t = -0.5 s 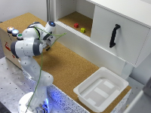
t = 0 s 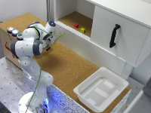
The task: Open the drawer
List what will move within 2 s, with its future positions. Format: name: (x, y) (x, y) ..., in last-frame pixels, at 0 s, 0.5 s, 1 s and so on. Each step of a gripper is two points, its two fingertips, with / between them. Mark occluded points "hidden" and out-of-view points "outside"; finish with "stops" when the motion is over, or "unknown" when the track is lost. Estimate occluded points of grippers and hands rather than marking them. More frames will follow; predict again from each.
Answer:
wooden drawer with black handle: (29, 37) (30, 39) (34, 42) (36, 44) (39, 45)
gripper: (46, 42)/(44, 41) (48, 44)/(46, 42) (53, 47)/(51, 45) (57, 49)/(56, 48) (61, 51)/(58, 47)

